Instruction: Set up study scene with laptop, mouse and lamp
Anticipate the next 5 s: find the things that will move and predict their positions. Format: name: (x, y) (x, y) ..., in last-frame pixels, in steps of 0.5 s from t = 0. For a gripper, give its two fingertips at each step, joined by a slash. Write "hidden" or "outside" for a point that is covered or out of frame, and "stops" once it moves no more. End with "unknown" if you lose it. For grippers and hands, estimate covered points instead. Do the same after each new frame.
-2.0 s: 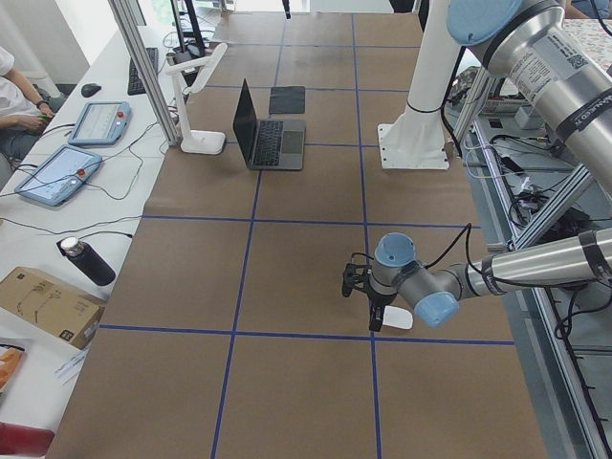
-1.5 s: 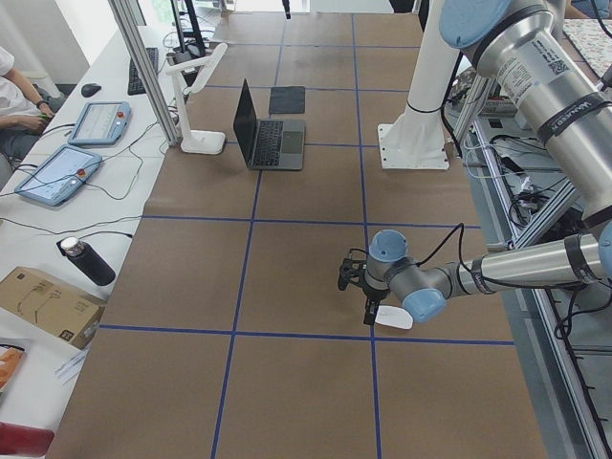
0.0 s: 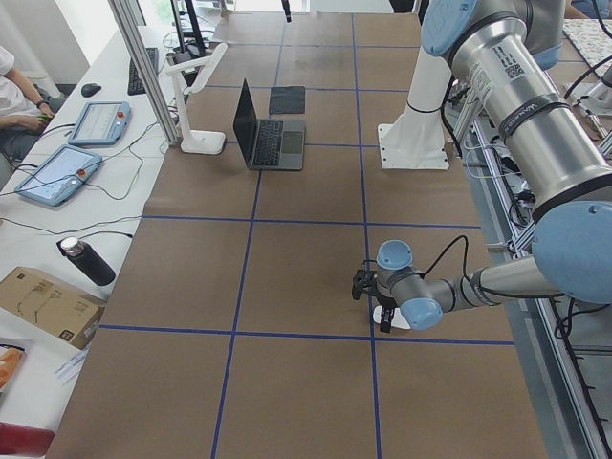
white computer mouse: (393, 317) (393, 316) (393, 314) (383, 288) (365, 243) (347, 198) (332, 161) (318, 132) (304, 102) (298, 96) (293, 94)
robot's left gripper: (384, 329)/(390, 303) (386, 327)/(390, 307) (387, 323)/(390, 307) (382, 301)/(385, 285) (366, 254)/(370, 239) (342, 202)/(346, 189) (326, 160)/(329, 148) (311, 128)/(312, 117) (300, 106)/(300, 97) (292, 98)/(292, 90) (290, 98)/(290, 90)

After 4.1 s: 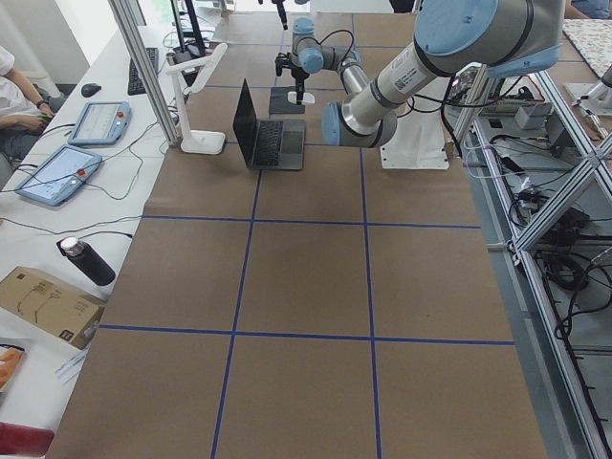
white computer mouse: (301, 98) (297, 95) (292, 93) (290, 94) (288, 96) (287, 100) (287, 103) hidden hidden hidden hidden
robot's left gripper: (299, 104)/(299, 95) (291, 98)/(291, 89) (289, 98)/(289, 90) (286, 101)/(287, 93) (285, 103)/(286, 94) (287, 104)/(287, 94) (286, 103)/(287, 91) (284, 102)/(285, 88) (279, 130)/(283, 114) (264, 178)/(274, 160) (244, 247)/(259, 224)

